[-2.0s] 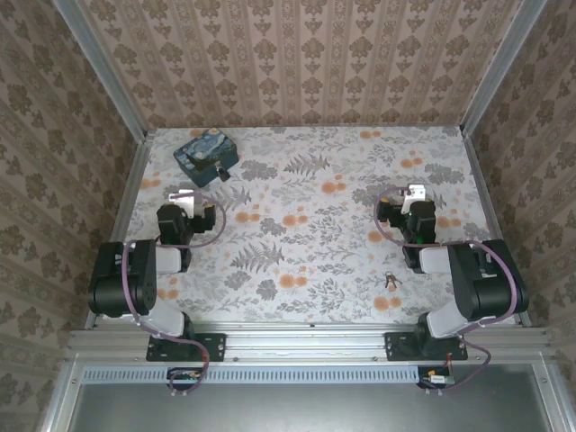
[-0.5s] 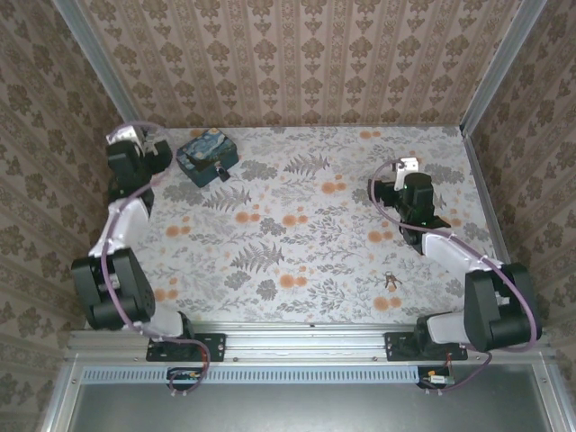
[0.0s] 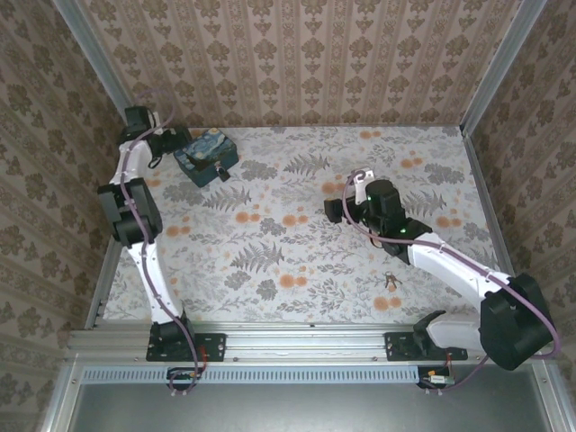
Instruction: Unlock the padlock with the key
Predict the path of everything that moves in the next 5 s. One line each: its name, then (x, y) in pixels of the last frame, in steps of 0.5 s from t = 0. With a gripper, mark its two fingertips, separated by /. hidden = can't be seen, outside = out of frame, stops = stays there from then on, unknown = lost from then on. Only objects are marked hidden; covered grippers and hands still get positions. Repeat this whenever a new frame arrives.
blue Starry Night tin box: (206, 157) (217, 158) (264, 172) (292, 203) (303, 206) (306, 205) (308, 203) stops
small black padlock: (223, 174) (236, 173) (286, 184) (311, 219) (321, 227) (322, 227) (319, 227) stops
robot's left gripper: (163, 150)/(187, 138) (195, 149)/(217, 142) (246, 158)/(267, 170) (284, 183)/(296, 203) (259, 180)/(284, 185) (276, 212)/(299, 207) (273, 194)/(294, 187) (234, 175)/(265, 175) (257, 200)/(287, 202) (252, 193)/(283, 196) (249, 190)/(280, 194)
robot's right gripper: (330, 199)/(360, 190) (323, 202)/(353, 192) (331, 199)/(363, 189) (345, 203)/(378, 198) (356, 202)/(385, 205) (319, 175)/(340, 177) (327, 190)/(346, 194) (383, 237)/(402, 255) (390, 265)/(399, 284) (391, 270)/(395, 288) (394, 281)/(395, 289)

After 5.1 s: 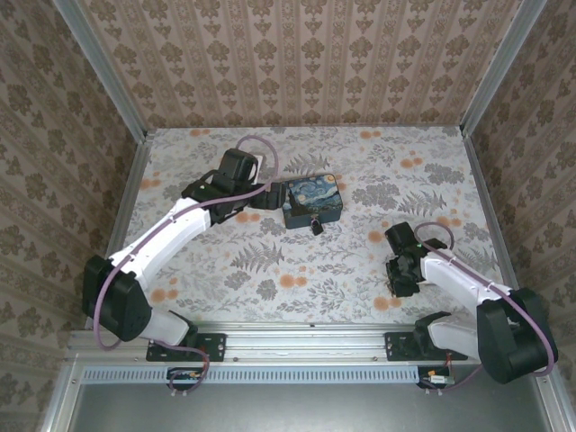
silver keys on a ring: (391, 284) (388, 269) (386, 265) (385, 265) (383, 266) (335, 227) (309, 225) (302, 226) (301, 225) (300, 224) (297, 220)
robot's left gripper: (248, 189)/(279, 193) (248, 198)/(279, 202) (251, 202)/(281, 207) (250, 203)/(281, 208) (250, 202)/(280, 207) (280, 219)/(298, 219) (289, 212)/(296, 211) (293, 209)/(297, 208) (294, 212)/(297, 211) (296, 212)/(298, 211) (294, 208)/(295, 208)
robot's right gripper: (394, 283)/(395, 287) (387, 249)/(387, 249) (382, 254)/(390, 262) (390, 264)/(393, 268) (390, 263)/(390, 263) (335, 218)/(335, 218) (309, 214)/(309, 214) (300, 217)/(300, 217) (299, 217)/(299, 217) (297, 218)/(297, 218) (298, 215)/(302, 214)

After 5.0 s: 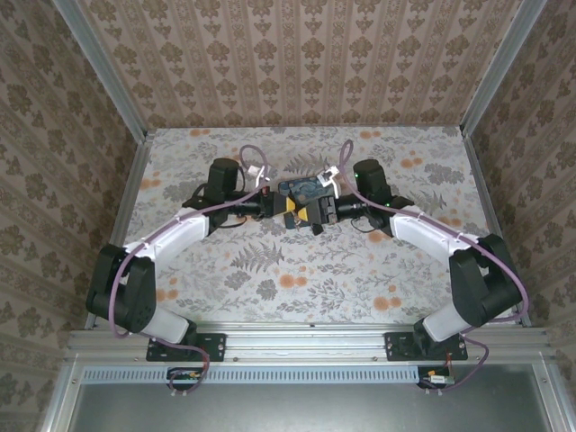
silver keys on a ring: (297, 220) (295, 218) (295, 212) (297, 206) (300, 206) (299, 208) (298, 208) (299, 208) (305, 212) (313, 222) (320, 228)
robot's left gripper: (294, 207)/(294, 207) (293, 206)/(293, 206) (293, 206)/(293, 206) (274, 208)/(282, 204) (290, 215)/(295, 215) (294, 212)/(302, 215) (298, 211)/(304, 215) (303, 214)/(303, 214) (306, 219)/(306, 219) (311, 230)/(311, 230) (319, 235)/(319, 235)
robot's right gripper: (299, 215)/(303, 214) (296, 218)/(300, 218) (292, 222)/(293, 222) (299, 205)/(299, 205) (305, 199)/(305, 199) (300, 203)/(300, 203) (298, 202)/(298, 202) (301, 200)/(301, 200) (309, 201)/(310, 203) (330, 201)/(336, 206) (317, 219)/(320, 217)

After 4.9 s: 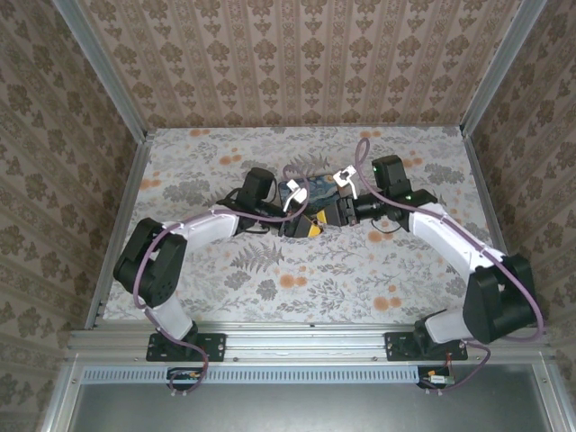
silver keys on a ring: (320, 226) (320, 233) (318, 234) (317, 236) (316, 240) (313, 228) (309, 220) (309, 220) (313, 225) (314, 231) (313, 233)
robot's left gripper: (319, 232)/(319, 232) (317, 238)/(317, 238) (317, 238)/(317, 238) (317, 237)/(317, 237) (312, 235)/(312, 235) (300, 217)/(303, 219) (301, 212)/(304, 213) (305, 213)/(305, 213) (307, 220)/(307, 220) (311, 230)/(312, 230) (311, 231)/(311, 231)
robot's right gripper: (318, 216)/(321, 214) (322, 222)/(324, 219) (319, 226)/(321, 223) (318, 227)/(319, 226) (319, 231)/(319, 231) (318, 219)/(318, 219) (311, 214)/(311, 214) (310, 213)/(310, 213) (314, 219)/(317, 221) (313, 221)/(315, 219) (314, 229)/(315, 227)

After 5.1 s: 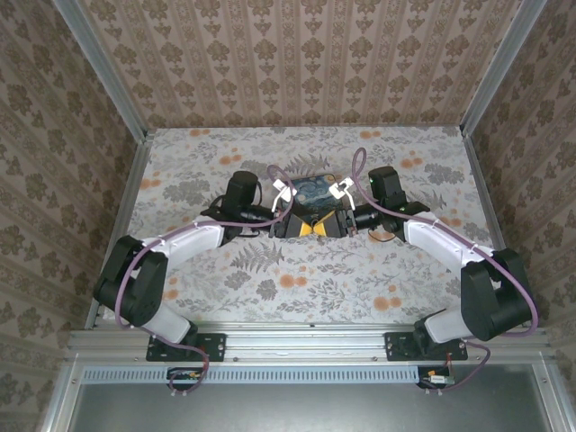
silver keys on a ring: (313, 233) (313, 232) (313, 232) (314, 236) (354, 218) (370, 213) (376, 213) (373, 217) (358, 231) (342, 243) (339, 236)
robot's left gripper: (311, 230)/(311, 230) (311, 228)/(311, 228) (310, 226)/(310, 227) (300, 213)/(305, 215) (286, 232)/(306, 231) (303, 236)/(325, 232) (311, 232)/(327, 228) (310, 229)/(319, 227) (312, 228)/(320, 227) (319, 228)/(326, 224) (324, 225)/(329, 220)
robot's right gripper: (314, 230)/(316, 228) (315, 230)/(316, 229) (315, 231)/(315, 231) (317, 234)/(317, 234) (354, 220)/(354, 220) (376, 216)/(376, 216) (379, 217)/(379, 217) (374, 220)/(374, 220) (359, 230)/(359, 230) (341, 250)/(341, 250) (340, 236)/(340, 236)

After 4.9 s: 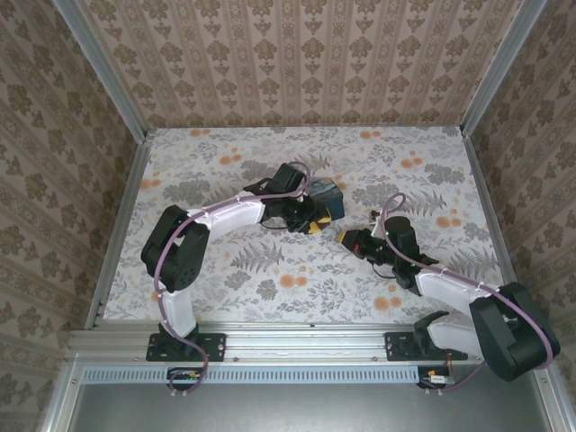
silver keys on a ring: (339, 237) (337, 231) (336, 229) (334, 229) (332, 228) (328, 229) (325, 233) (323, 236) stops
robot's right gripper: (340, 237)/(340, 237) (339, 232)/(339, 232) (338, 229)/(338, 229) (336, 229)/(336, 229) (333, 229)/(333, 229) (330, 231)/(330, 231) (327, 234)/(327, 234) (325, 237)/(325, 237) stops

